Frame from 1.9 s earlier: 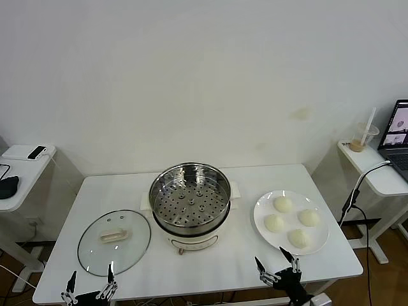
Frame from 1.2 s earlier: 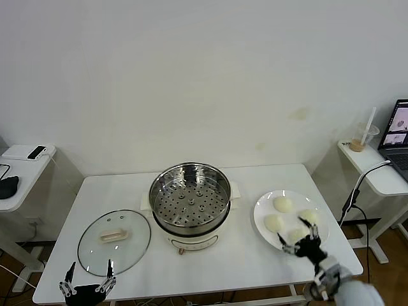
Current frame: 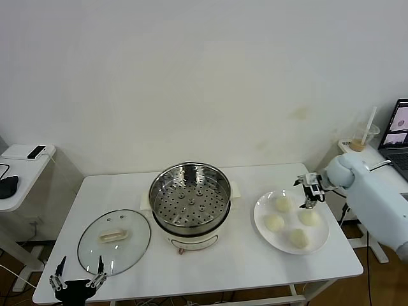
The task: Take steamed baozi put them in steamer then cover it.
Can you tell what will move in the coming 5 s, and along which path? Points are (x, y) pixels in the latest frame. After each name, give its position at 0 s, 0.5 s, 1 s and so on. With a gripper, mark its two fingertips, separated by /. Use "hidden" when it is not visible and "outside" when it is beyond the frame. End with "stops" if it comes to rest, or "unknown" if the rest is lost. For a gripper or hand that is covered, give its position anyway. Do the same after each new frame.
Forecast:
white baozi: (283, 204) (283, 204) (282, 203) (284, 201) (281, 184) (254, 161) (227, 158) (209, 168) (190, 179) stops
robot's left gripper: (64, 259)/(99, 257) (61, 260)/(96, 258) (62, 261)/(97, 259) (62, 261)/(97, 259) (66, 259)/(100, 258) (65, 257)/(99, 256) (54, 255)/(90, 254) (48, 256)/(84, 254) (46, 256)/(82, 253) (45, 255)/(82, 252) (46, 252)/(83, 251)
robot's right gripper: (293, 191)/(298, 211) (284, 194)/(290, 213) (281, 196)/(285, 212) (285, 193)/(288, 207) (278, 171)/(283, 186) (236, 145)/(242, 161) (191, 156)/(202, 170) (181, 175)/(195, 184) (180, 177)/(195, 184) (181, 175)/(201, 184) (198, 157)/(215, 173)

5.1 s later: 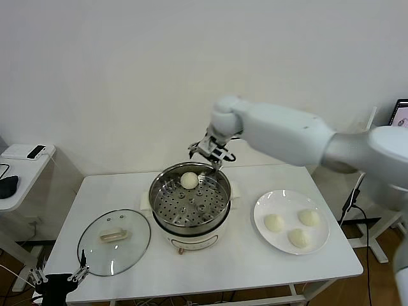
white baozi: (274, 222) (274, 222) (274, 222) (274, 222) (274, 222) (274, 221) (275, 198) (234, 193) (194, 188) (175, 189) (169, 196)
robot's left gripper: (46, 251)/(82, 250) (47, 247)/(84, 247) (46, 249)/(82, 248) (43, 252)/(80, 251) (42, 253)/(78, 251) (42, 252)/(78, 251) (44, 247)/(80, 246) (41, 242)/(78, 242) (33, 241)/(71, 240) stops
robot's right gripper: (207, 155)/(223, 173) (261, 171)/(273, 193) (281, 199)/(291, 221) (276, 210)/(284, 231) (271, 213)/(278, 232) (273, 213)/(278, 227) (268, 178)/(272, 193) (225, 159)/(230, 175) (183, 176)/(186, 192) (171, 186)/(172, 202) (170, 185)/(171, 205)

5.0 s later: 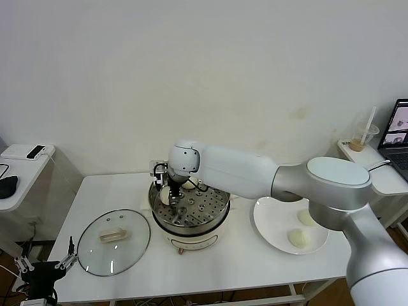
white baozi: (298, 238) (298, 238) (298, 238) (298, 238) (298, 238) (298, 237) (298, 230) (298, 224) (275, 190) (233, 168) (198, 192)
robot's left gripper: (32, 239)/(71, 237) (32, 237)/(71, 236) (39, 238)/(77, 237) (43, 241)/(80, 241) (39, 244)/(77, 243) (40, 244)/(77, 243) (40, 244)/(78, 243) (40, 242)/(78, 241) (40, 241)/(78, 241) (32, 245)/(71, 243) (22, 246)/(63, 243)
robot's right gripper: (170, 185)/(171, 205) (191, 169)/(198, 191) (254, 177)/(265, 200) (289, 209)/(301, 232) (300, 225)/(310, 248) (299, 227)/(308, 250) (298, 231)/(305, 248) (298, 219)/(303, 234) (273, 177)/(278, 193) (220, 163)/(227, 179) (184, 190)/(195, 204)

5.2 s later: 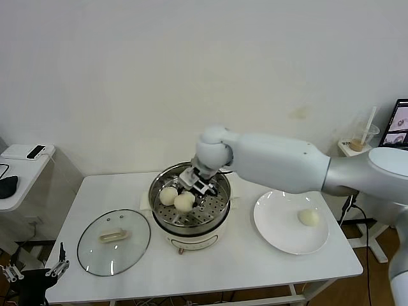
white baozi: (184, 202) (184, 212) (186, 215) stops
white baozi: (309, 217) (309, 217) (309, 217) (309, 217) (309, 217) (309, 217) (309, 217) (309, 217) (303, 204) (295, 187) (287, 170)
robot's left gripper: (20, 247)/(61, 244) (19, 247)/(60, 243) (19, 247)/(60, 243) (22, 243)/(62, 240) (28, 235)/(68, 234) (37, 235)/(75, 234) (37, 239)/(75, 238) (38, 240)/(75, 239) (38, 240)/(75, 239) (37, 238)/(75, 237) (38, 235)/(76, 234)
robot's right gripper: (179, 198)/(192, 210) (178, 209)/(194, 217) (176, 207)/(199, 218) (188, 173)/(207, 189) (247, 156)/(257, 178) (295, 186)/(303, 208) (308, 204)/(315, 225) (309, 206)/(314, 226) (308, 209)/(311, 226) (309, 203)/(312, 217) (289, 166)/(292, 182)

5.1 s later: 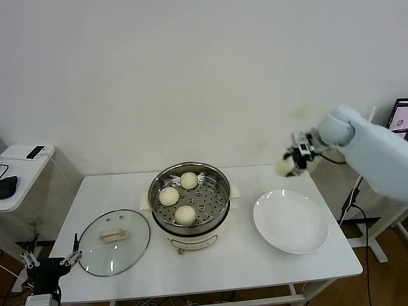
white baozi: (285, 167) (226, 163) (208, 177) (204, 190) (206, 193) stops
robot's left gripper: (38, 235)/(76, 234) (39, 236)/(76, 235) (38, 234)/(76, 233) (40, 234)/(77, 232) (41, 233)/(77, 232) (39, 233)/(76, 232) (40, 234)/(76, 232) (44, 235)/(80, 234) (54, 233)/(80, 244) (88, 231)/(98, 247) (103, 228)/(110, 244)
robot's right gripper: (279, 157)/(282, 173) (221, 152)/(224, 170) (205, 175)/(206, 191) (207, 184)/(208, 200) (209, 186)/(209, 203) (208, 171)/(207, 194) (206, 156)/(200, 180) (227, 146)/(208, 166) (293, 178)/(267, 186) (326, 206)/(298, 210) (333, 223)/(304, 225)

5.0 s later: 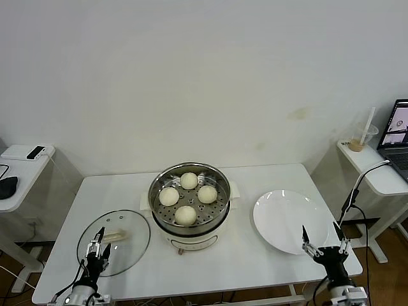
glass lid with cream handle: (114, 243) (114, 243) (114, 243) (111, 243) (102, 242) (87, 233) (88, 218) (114, 206) (146, 199) (173, 193) (188, 191)
robot's left gripper: (103, 228)/(110, 244) (103, 219)/(110, 235) (103, 212)/(110, 227) (103, 218)/(106, 224) (98, 220)/(99, 221) (81, 213)/(83, 214) (71, 193)/(73, 195) (103, 179)/(104, 181) (136, 175)/(137, 177) (168, 166)/(169, 168) (185, 166)/(185, 168)
robot's right gripper: (333, 223)/(304, 225) (331, 232)/(302, 235) (326, 236)/(298, 240) (320, 234)/(292, 239) (316, 233)/(289, 238) (313, 230)/(286, 236) (312, 232)/(285, 238) (304, 234)/(278, 241) (285, 237)/(261, 246) (277, 242)/(254, 251) (276, 243)/(253, 253)

